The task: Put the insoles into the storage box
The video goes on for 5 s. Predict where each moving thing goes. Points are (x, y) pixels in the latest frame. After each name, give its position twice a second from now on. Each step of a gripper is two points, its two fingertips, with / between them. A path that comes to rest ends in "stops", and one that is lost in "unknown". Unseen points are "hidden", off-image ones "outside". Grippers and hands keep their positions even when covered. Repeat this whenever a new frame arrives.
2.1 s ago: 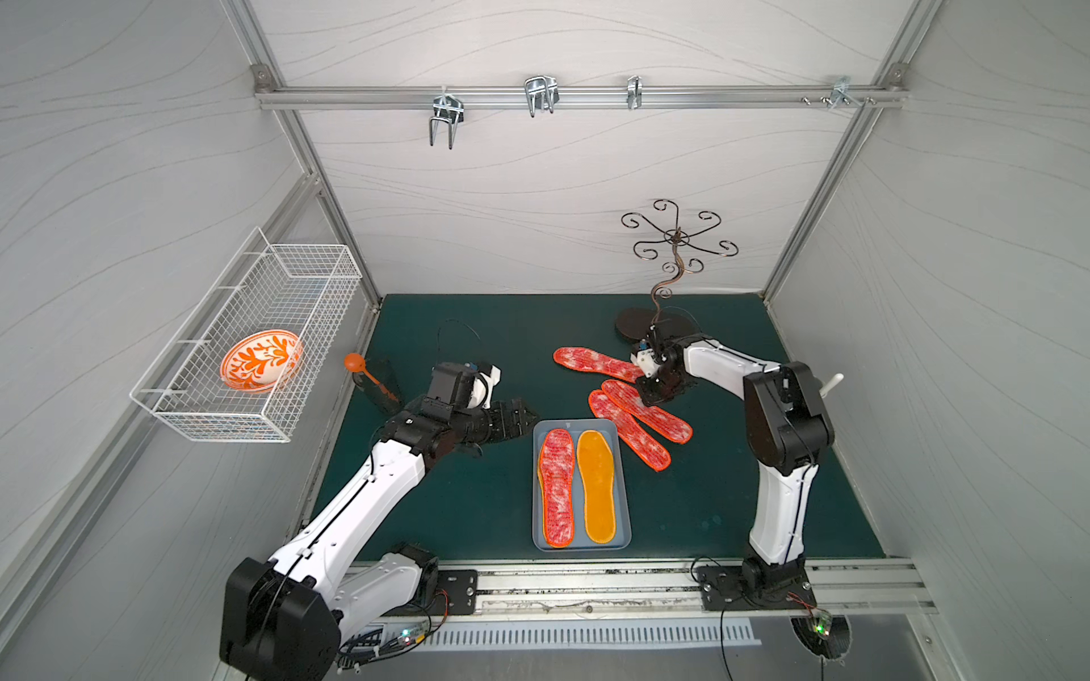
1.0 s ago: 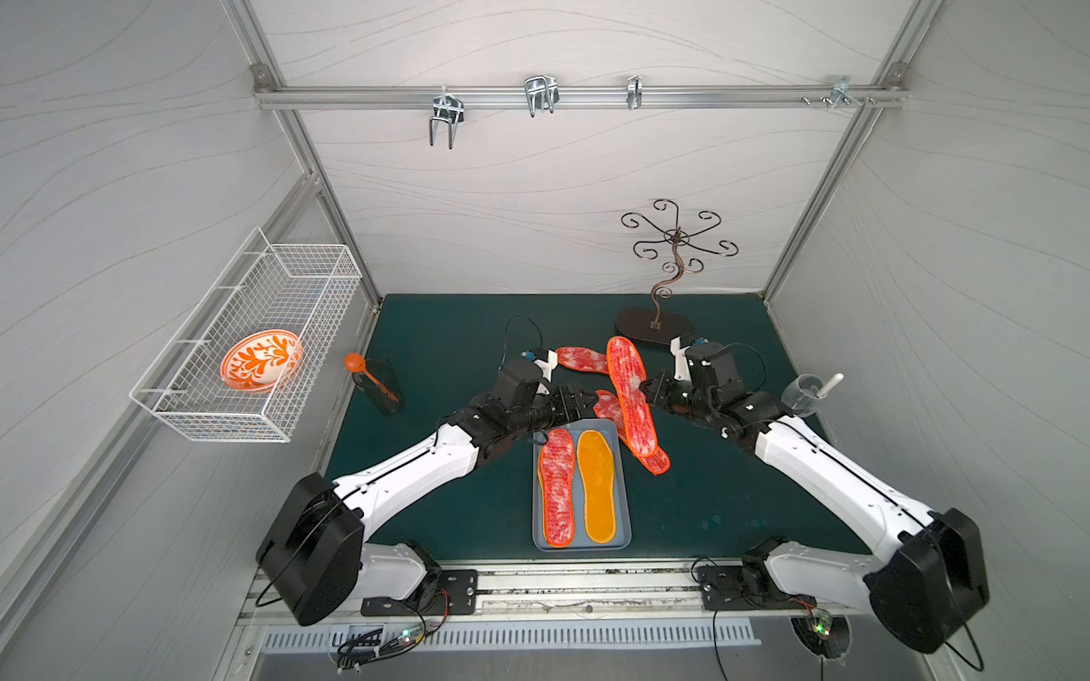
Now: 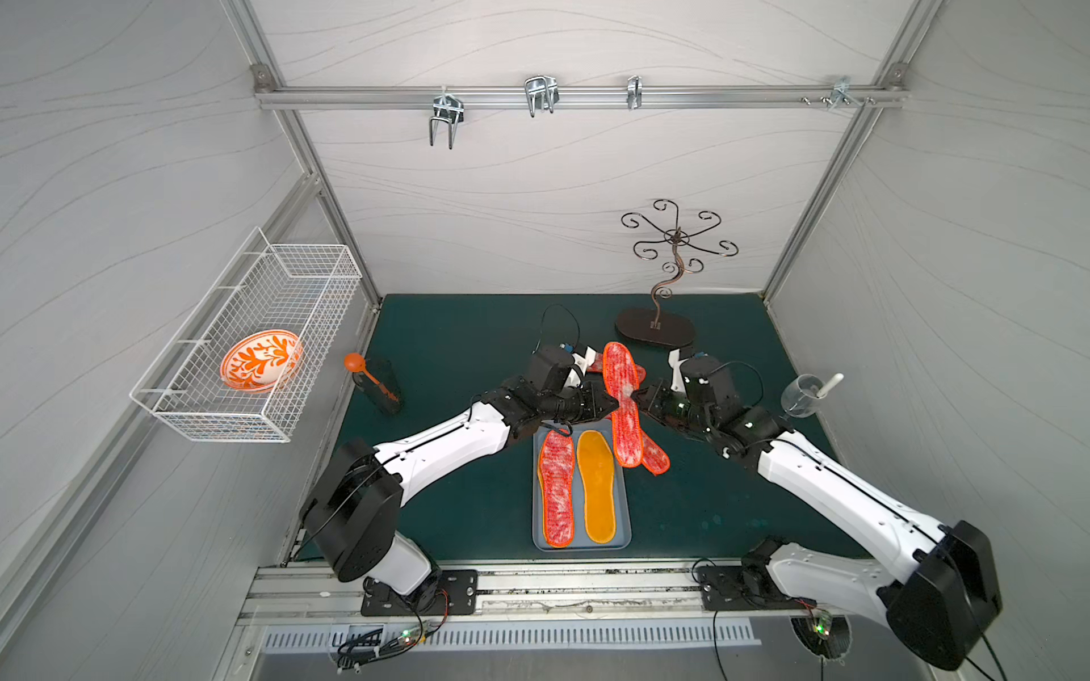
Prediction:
red patterned insole: (623, 403) (621, 405) (613, 424) (602, 455) (599, 474) (598, 483) stops
robot's left gripper: (617, 405)/(618, 405) (614, 405)/(615, 404) (613, 411)/(615, 411) (594, 455)/(596, 454) (596, 478)/(597, 478) (594, 483)/(595, 483) (585, 489)/(592, 487) (581, 478)/(599, 476) (559, 438)/(594, 445) (512, 412)/(547, 409) (507, 417)/(541, 413)
robot's right gripper: (634, 395)/(635, 395) (635, 396)/(636, 396) (629, 397)/(640, 403) (647, 398)/(665, 405) (654, 404)/(675, 413) (659, 406)/(680, 416) (661, 408)/(682, 418) (661, 410)/(685, 419) (654, 411)/(682, 415) (629, 420)/(650, 417) (620, 416)/(633, 413)

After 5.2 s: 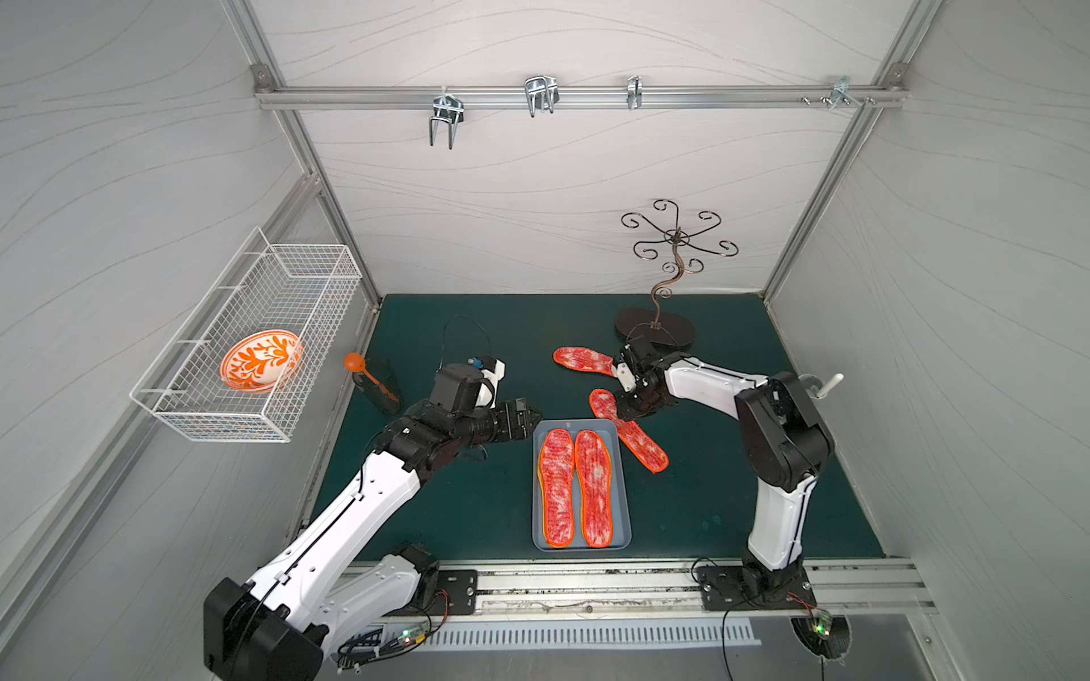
red patterned insole with orange rim: (627, 429) (635, 412) (622, 401) (605, 398) (601, 402) (597, 411) (582, 434) (567, 457) (560, 476) (560, 480) (559, 485)
robot's left gripper: (507, 418)/(541, 414) (507, 423)/(540, 418) (528, 414)/(556, 403) (564, 408)/(588, 401) (586, 405)/(594, 402) (590, 406)/(592, 406) (581, 410)/(583, 409) (561, 449)/(562, 449) (549, 477)/(551, 477) stops
robot's right gripper: (618, 416)/(629, 413) (628, 413)/(631, 412) (621, 372)/(623, 373) (608, 381)/(610, 381) (603, 385)/(605, 386) (606, 389)/(608, 390) (600, 392)/(611, 395) (615, 384)/(640, 389) (624, 384)/(650, 390) stops

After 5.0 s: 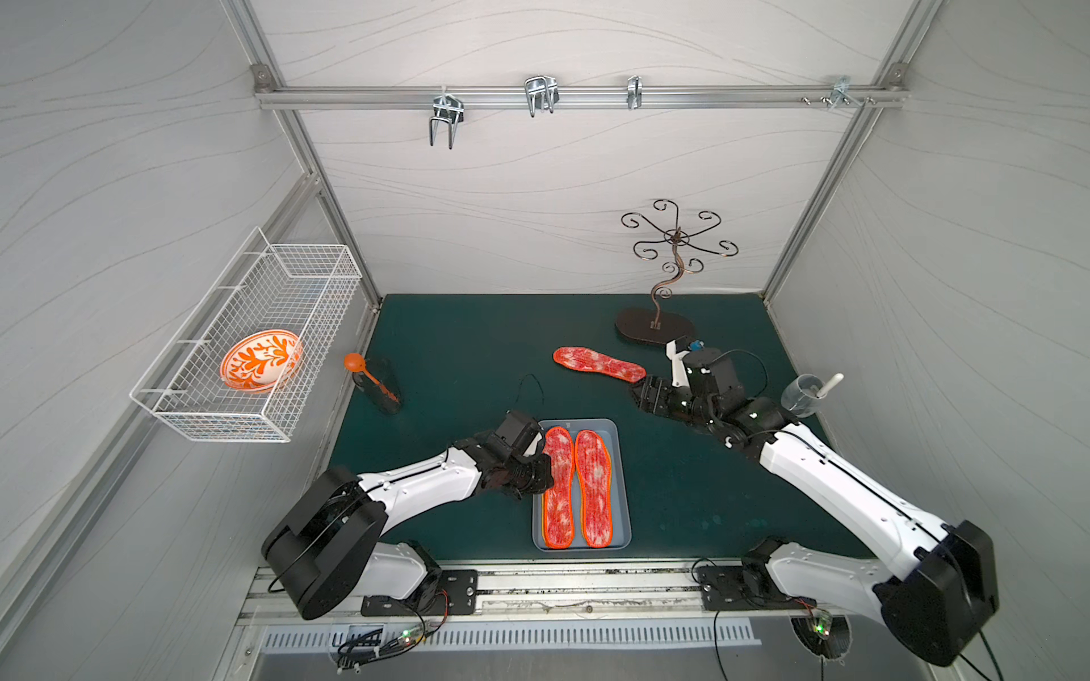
robot's left gripper: (551, 484)/(553, 483) (541, 479)/(560, 478) (533, 449)/(562, 451) (512, 433)/(547, 435) (509, 433)/(543, 435) (510, 437)/(544, 439) (511, 442)/(544, 444) (531, 422)/(559, 416) (570, 397)/(591, 386) (581, 383)/(595, 372) (587, 379)/(591, 375)
robot's right gripper: (629, 388)/(655, 395) (630, 391)/(657, 394) (617, 386)/(646, 380) (607, 364)/(632, 357) (606, 361)/(627, 354) (607, 359)/(621, 356) (609, 364)/(612, 363) (617, 354)/(619, 354) (612, 367)/(615, 368) (609, 379)/(612, 380) (611, 384)/(614, 385)

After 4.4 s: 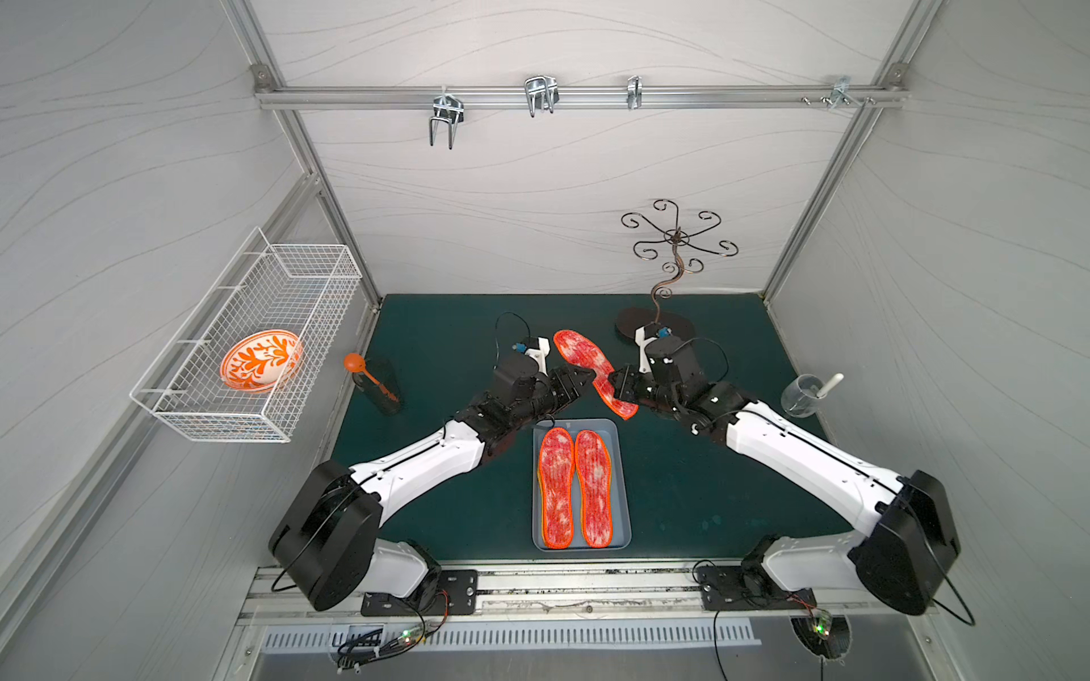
red patterned insole with orange rim: (593, 371) (595, 376) (596, 393) (596, 449) (595, 478) (594, 484) stops
robot's left gripper: (580, 384)/(595, 373) (586, 379)/(592, 374) (588, 382)/(589, 381) (585, 429)/(586, 428) (588, 472)/(589, 472) (586, 477)/(587, 477) (583, 481)/(586, 480) (585, 481)/(590, 480) (583, 475)/(598, 473) (568, 471)/(589, 471) (483, 407)/(518, 407)
robot's right gripper: (610, 376)/(613, 377) (611, 384)/(614, 385) (610, 388)/(621, 391) (639, 378)/(665, 384) (650, 382)/(679, 388) (650, 383)/(678, 389) (650, 388)/(678, 394) (651, 388)/(679, 394) (654, 386)/(683, 393) (649, 395)/(682, 399) (658, 412)/(694, 411)

